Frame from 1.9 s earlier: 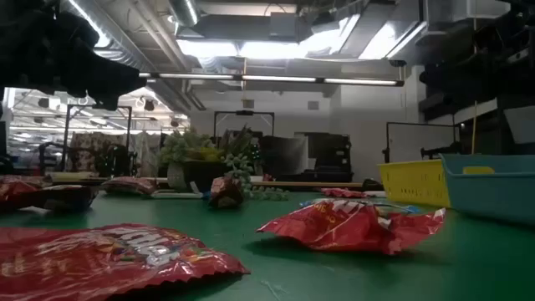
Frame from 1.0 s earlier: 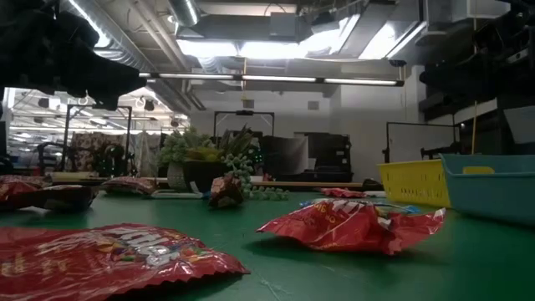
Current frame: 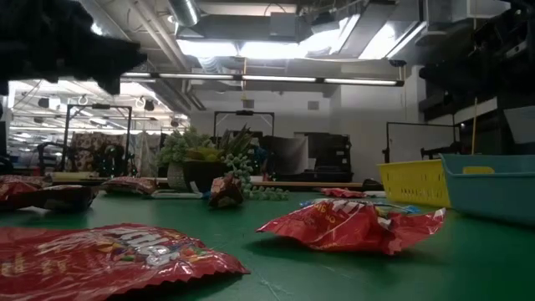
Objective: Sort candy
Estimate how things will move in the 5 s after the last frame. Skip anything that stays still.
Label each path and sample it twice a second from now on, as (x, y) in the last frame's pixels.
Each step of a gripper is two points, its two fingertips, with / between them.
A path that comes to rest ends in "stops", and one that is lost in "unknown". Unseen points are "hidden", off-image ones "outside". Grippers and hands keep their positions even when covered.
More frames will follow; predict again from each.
small reddish-brown candy packet: (129, 186) (129, 186) (129, 186) (129, 186) (129, 186) (129, 186) (129, 186) (131, 183) (137, 176) (155, 160) (235, 100)
robot's left gripper: (147, 53)/(139, 44) outside (194, 24)/(194, 15) (200, 61)/(202, 55) (192, 81)/(197, 76) (164, 139)/(166, 136) (150, 175)/(147, 177) (140, 196)/(136, 199) (138, 197)/(136, 199) (174, 166)/(173, 162) (262, 96)/(263, 89)
robot's right gripper: (424, 69)/(423, 70) (428, 36)/(428, 36) (429, 32)/(429, 33) (433, 27)/(425, 38) stops

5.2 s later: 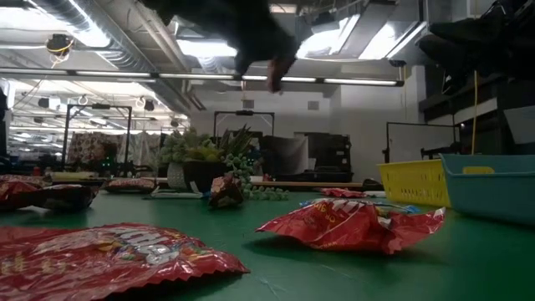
small reddish-brown candy packet: (278, 72) (342, 46) (391, 83) (412, 121) hidden hidden hidden hidden hidden hidden hidden
robot's left gripper: (300, 54)/(302, 46) (346, 16)/(350, 6) (407, 63)/(413, 55) (422, 104)/(433, 96) (414, 105)/(433, 91) (422, 68)/(435, 44) (367, 148)/(380, 130) (343, 171)/(350, 165) (347, 179)/(351, 177) (340, 188)/(345, 189) (330, 194)/(333, 195)
robot's right gripper: (434, 26)/(423, 41) (434, 24)/(424, 39) (435, 21)/(424, 36) (442, 4)/(430, 20) (443, 1)/(431, 18) outside/(433, 12) outside/(434, 12) (444, 1)/(431, 17) (443, 3)/(430, 19) stops

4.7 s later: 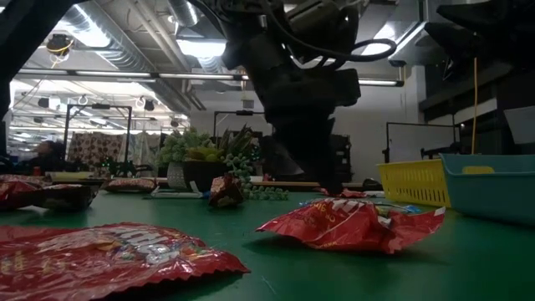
blue and silver candy bar: (339, 203) (339, 203) (339, 203) (339, 203) (343, 202) (391, 144) (450, 72) hidden hidden hidden hidden
robot's left gripper: (333, 193)/(336, 194) (329, 195)/(331, 197) (320, 207)/(321, 209) (320, 211)/(321, 213) (321, 210)/(323, 211) (355, 173)/(360, 169) (428, 86)/(437, 75) (513, 51)/(530, 28) (494, 73)/(520, 38) (411, 133)/(423, 107) (359, 168)/(362, 160)
robot's right gripper: (442, 6)/(429, 22) (441, 8)/(429, 24) (439, 14)/(427, 29) (439, 14)/(427, 30) (439, 15)/(427, 30) (440, 11)/(428, 27) outside outside stops

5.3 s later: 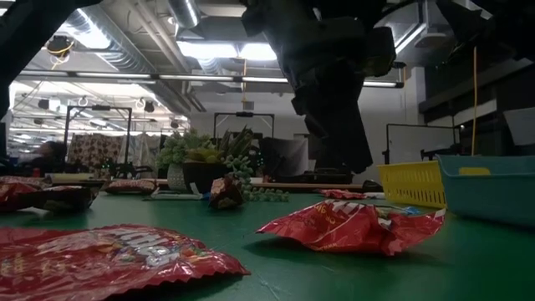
blue and silver candy bar: (378, 208) (378, 208) (378, 208) (378, 208) (378, 208) (378, 208) (377, 205) (375, 200) (426, 127) (472, 77) (497, 111)
robot's left gripper: (360, 168)/(364, 161) (358, 175)/(362, 170) (357, 187)/(360, 182) (357, 198)/(360, 195) (358, 210)/(362, 207) (357, 210)/(360, 208) (360, 208)/(362, 207) (364, 198)/(365, 196) (402, 132)/(406, 127) (472, 61)/(481, 52) (508, 93)/(525, 82)

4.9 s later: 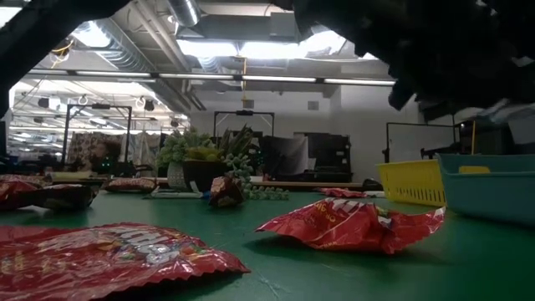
robot's left gripper: (517, 96)/(531, 86) (492, 102)/(520, 84) (440, 24)/(450, 10) (374, 26)/(373, 13) (341, 117)/(339, 107) (339, 141)/(341, 133) (357, 130)/(358, 122) (331, 114)/(332, 107) (285, 121)/(287, 114) (287, 117)/(289, 110) (288, 115)/(291, 108)
robot's right gripper: outside outside outside (402, 25)/(403, 35) (396, 72)/(401, 77) (401, 127)/(410, 129) (414, 163)/(424, 162) (416, 165)/(425, 164) (417, 148)/(426, 146) (423, 172)/(428, 169) (432, 186)/(437, 181)

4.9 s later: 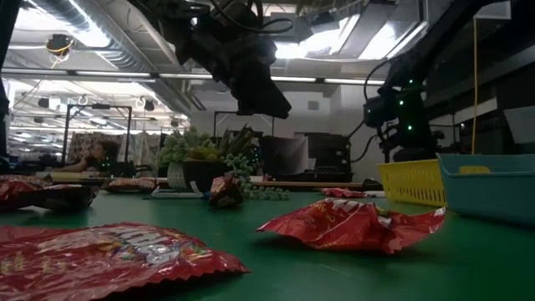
white and red candy packet: hidden hidden hidden hidden hidden (431, 147) (432, 135) hidden hidden hidden hidden
robot's right gripper: (430, 184)/(435, 179) (433, 186)/(436, 182) (432, 185)/(432, 185) (436, 187)/(436, 187) (437, 185)/(437, 185) (427, 156)/(427, 156) (419, 121)/(419, 121) (423, 116)/(422, 120) (423, 130)/(426, 132) (444, 148)/(449, 148) (462, 178)/(466, 176)

